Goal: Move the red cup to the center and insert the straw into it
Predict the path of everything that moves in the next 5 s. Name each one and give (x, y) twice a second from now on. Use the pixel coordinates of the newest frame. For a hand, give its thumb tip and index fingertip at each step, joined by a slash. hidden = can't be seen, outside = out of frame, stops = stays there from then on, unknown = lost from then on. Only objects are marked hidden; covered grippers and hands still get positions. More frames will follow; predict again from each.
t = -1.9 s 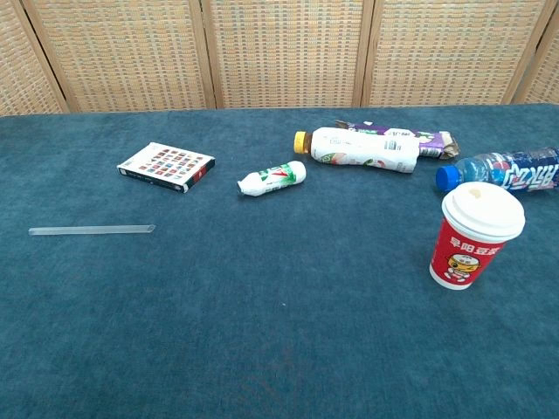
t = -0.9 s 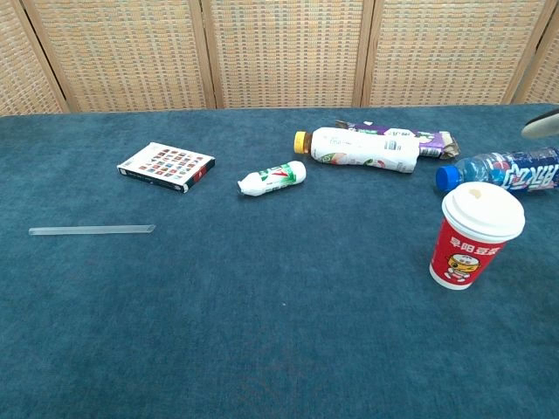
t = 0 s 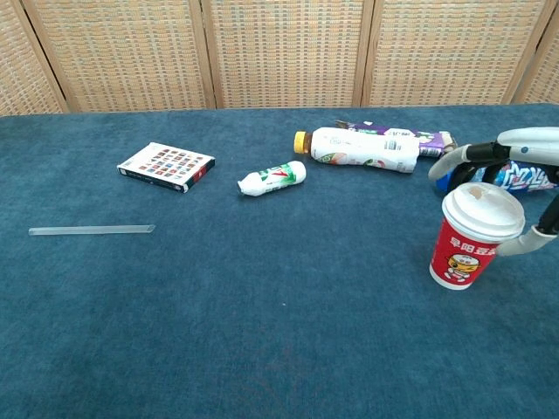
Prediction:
red paper cup with white lid: (472, 235) (445, 220) (345, 171) (232, 202) (198, 236) (215, 233) stops
right robot hand: (497, 251)/(431, 178) (456, 231)/(414, 179) (353, 179)/(312, 126) (232, 215)/(198, 161) (190, 254)/(163, 198) (217, 251)/(154, 164) (286, 230)/(204, 142) (452, 165)/(370, 71) outside outside outside
left robot hand: outside outside outside outside outside outside outside outside (43, 196)/(69, 134) (66, 207)/(77, 180) (58, 230)/(63, 211)

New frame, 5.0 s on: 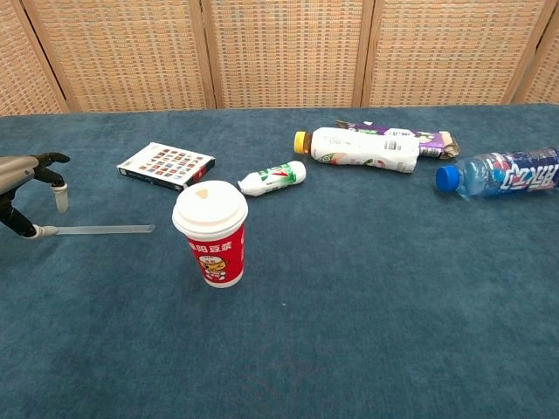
clear plastic straw: (92, 230) (92, 230) (91, 230) (90, 229) (85, 193) (102, 110) (142, 66) (152, 77) (166, 90) (183, 102) (189, 115)
left robot hand: (58, 230)/(63, 211) (63, 232)/(68, 218) (68, 235)/(72, 224) (69, 236)/(68, 227) (65, 199)/(63, 189) (79, 101)/(80, 91) (121, 29)/(126, 21) (138, 32)/(145, 28) (158, 43)/(164, 40) (175, 57)/(180, 53) (182, 69)/(188, 65)

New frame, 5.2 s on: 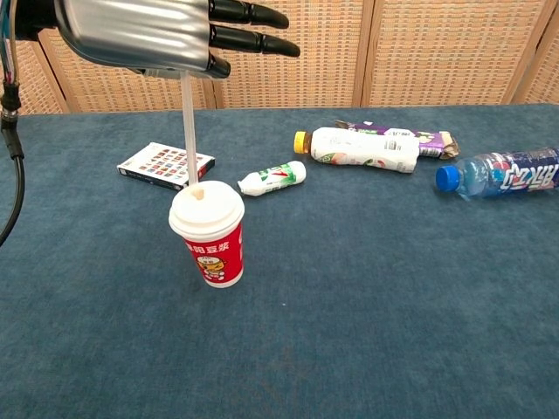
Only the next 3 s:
clear plastic straw: (189, 120) (190, 128) (199, 146) (207, 176) (208, 194) stops
left robot hand: (183, 74)/(190, 70) (186, 81)/(193, 78) (194, 94)/(202, 91) (202, 128)/(211, 126) (200, 151)/(227, 150) (179, 153)/(297, 155) (137, 120)/(252, 44)

